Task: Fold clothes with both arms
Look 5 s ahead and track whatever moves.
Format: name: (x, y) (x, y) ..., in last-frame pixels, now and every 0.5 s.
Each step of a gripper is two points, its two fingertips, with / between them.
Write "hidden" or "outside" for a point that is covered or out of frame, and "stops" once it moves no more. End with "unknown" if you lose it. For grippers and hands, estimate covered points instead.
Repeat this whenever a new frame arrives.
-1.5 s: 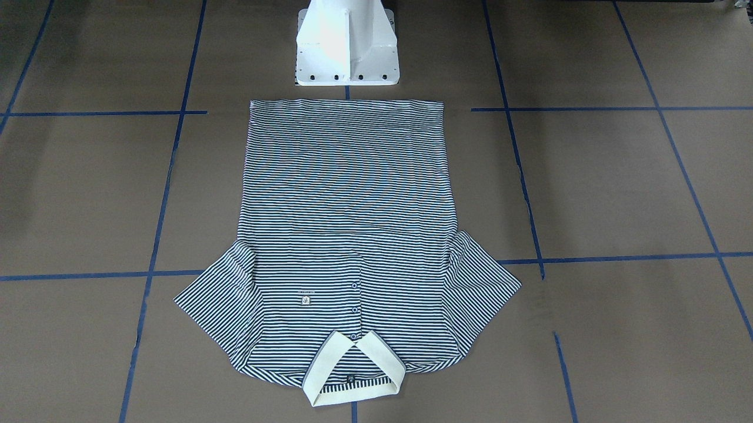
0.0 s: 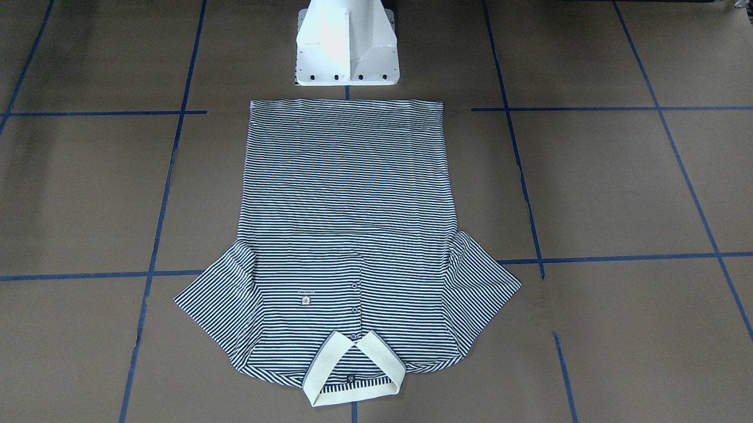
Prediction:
robot's right gripper: outside outside (141, 290)/(91, 298) (189, 316)/(152, 323) (203, 307)/(168, 313) (197, 303)/(163, 308) (201, 300)/(167, 305) (202, 298)/(171, 303) (194, 301)/(189, 302) (203, 290)/(202, 290) (255, 279)/(254, 279)

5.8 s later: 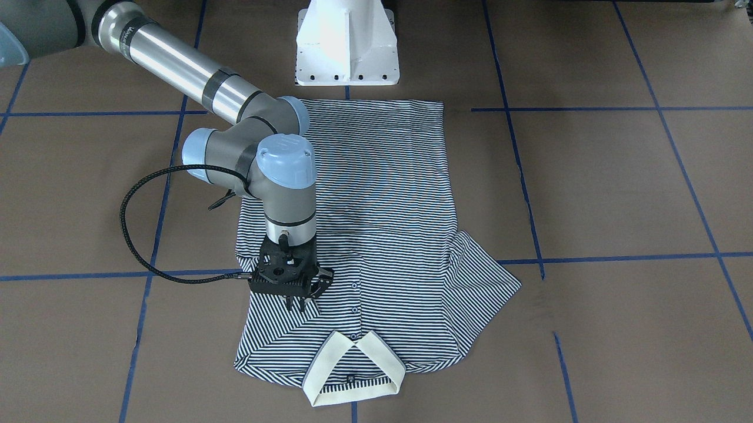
robot's left gripper: outside outside/(718, 211) (640, 282)/(594, 270) (565, 292)/(535, 293) (541, 293)/(516, 295) (532, 292)/(509, 294) (528, 291)/(506, 292) (519, 292)/(511, 292) (513, 291)/(512, 291) (497, 293)/(497, 293) (455, 290)/(454, 290)
robot's right gripper: (301, 308)/(292, 307) (290, 306)/(240, 309) (161, 285)/(99, 299) (125, 283)/(62, 299) (123, 283)/(60, 299) (120, 284)/(57, 299) (117, 284)/(54, 298) stops

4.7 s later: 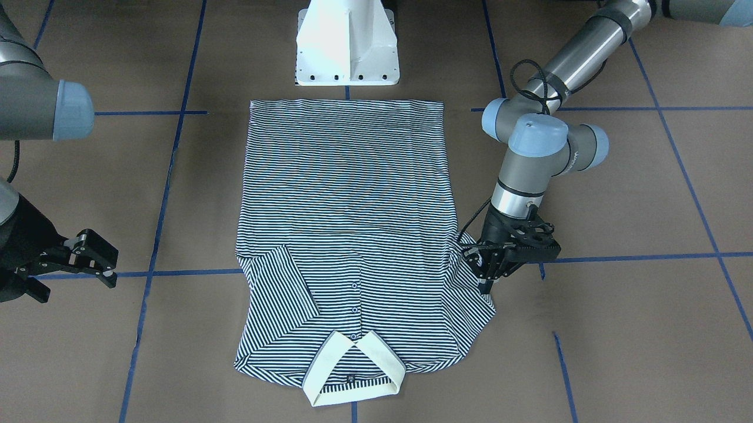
robot's left gripper: (483, 293)/(483, 293) (437, 294)/(436, 294) (425, 301)/(419, 302) (433, 269)/(395, 267) (426, 206)/(384, 195) (442, 157)/(406, 148) (443, 107)/(416, 104) (443, 102)/(419, 100) (445, 106)/(421, 104) stops
robot's right gripper: (113, 283)/(51, 297) (113, 283)/(51, 297) (115, 283)/(54, 297) (146, 272)/(87, 283) (243, 199)/(196, 203) (267, 122)/(228, 124) (272, 105)/(236, 106) stops

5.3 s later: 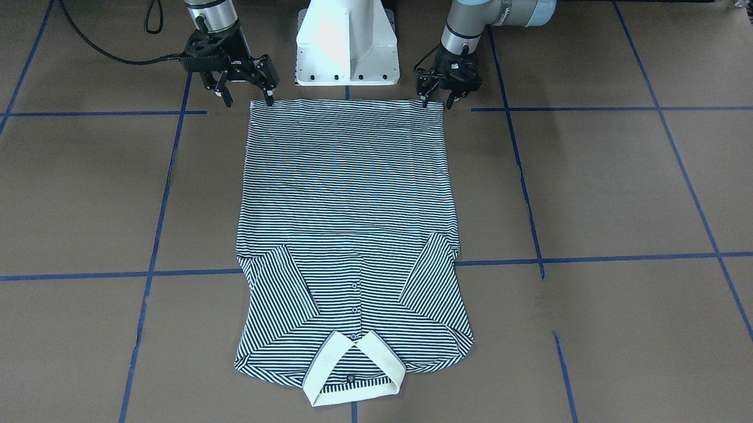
striped polo shirt with white collar: (349, 246) (349, 246) (349, 246) (349, 246) (349, 246) (349, 246) (349, 246) (349, 246) (349, 246) (349, 236) (347, 213)
robot's left gripper: (446, 109)/(424, 107) (439, 109)/(425, 107) (431, 107)/(430, 107) (427, 105)/(426, 104) (423, 103)/(423, 103) (423, 103)/(422, 103) (422, 103)/(422, 103) (423, 103)/(422, 103) (423, 103)/(422, 103) (420, 90)/(419, 90) (420, 28)/(419, 28)
robot's right gripper: (270, 105)/(233, 105) (271, 105)/(233, 105) (271, 104)/(234, 105) (273, 108)/(243, 106) (272, 108)/(245, 107) (265, 106)/(239, 105) (265, 106)/(240, 104) (262, 106)/(245, 104) (258, 103)/(257, 103) (258, 95)/(257, 95) (236, 34)/(235, 34)

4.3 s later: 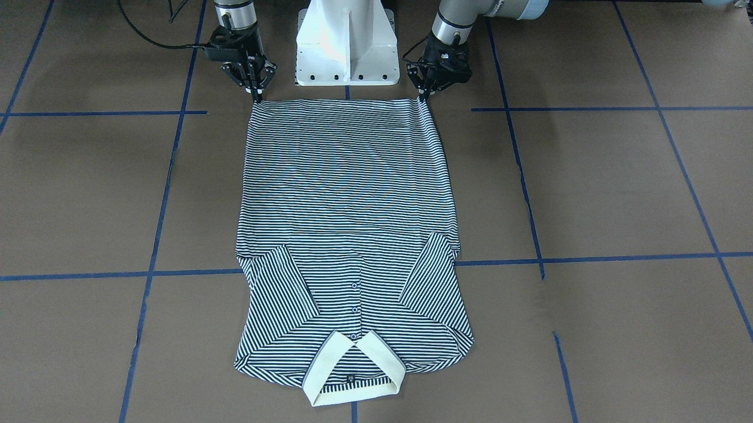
striped polo shirt with white collar: (349, 246) (348, 222) (347, 199) (348, 202) (353, 229) (358, 256) stops
robot's left gripper: (422, 101)/(421, 101) (417, 51)/(416, 51) (429, 29)/(428, 29) (464, 104)/(463, 103) (477, 196)/(476, 196) (475, 278)/(474, 278) (485, 299)/(483, 299) (495, 267)/(463, 262) (473, 205)/(436, 200) (465, 196)/(442, 194) (455, 191)/(435, 190)
robot's right gripper: (259, 102)/(258, 102) (247, 60)/(246, 59) (231, 27)/(230, 27) (220, 81)/(220, 81) (230, 195)/(229, 195) (250, 297)/(249, 297) (248, 312)/(247, 312) (259, 300)/(228, 296) (258, 283)/(210, 281) stops

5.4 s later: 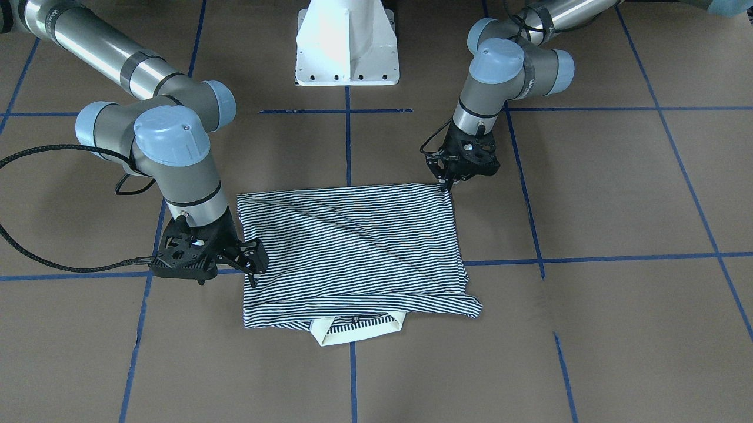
striped polo shirt with white collar: (354, 256) (383, 268) (412, 280) (431, 292) (441, 306) (442, 308) (442, 308) (442, 308) (440, 307) (431, 301) (422, 296)
robot's left gripper: (446, 191)/(441, 191) (457, 198)/(456, 198) (528, 257)/(528, 257) (560, 364)/(559, 364) (588, 371)/(556, 366) (596, 350)/(544, 339) (594, 347)/(542, 336) (593, 346)/(541, 335) (592, 346)/(541, 335) (590, 345)/(539, 334) (585, 344)/(534, 332)
robot's right gripper: (254, 284)/(207, 281) (254, 284)/(207, 281) (255, 284)/(207, 281) (259, 282)/(211, 280) (284, 275)/(237, 273) (337, 296)/(300, 290) (358, 304)/(329, 298) (359, 304)/(333, 299) (359, 307)/(334, 302) (350, 305)/(349, 305) (343, 276)/(341, 276)

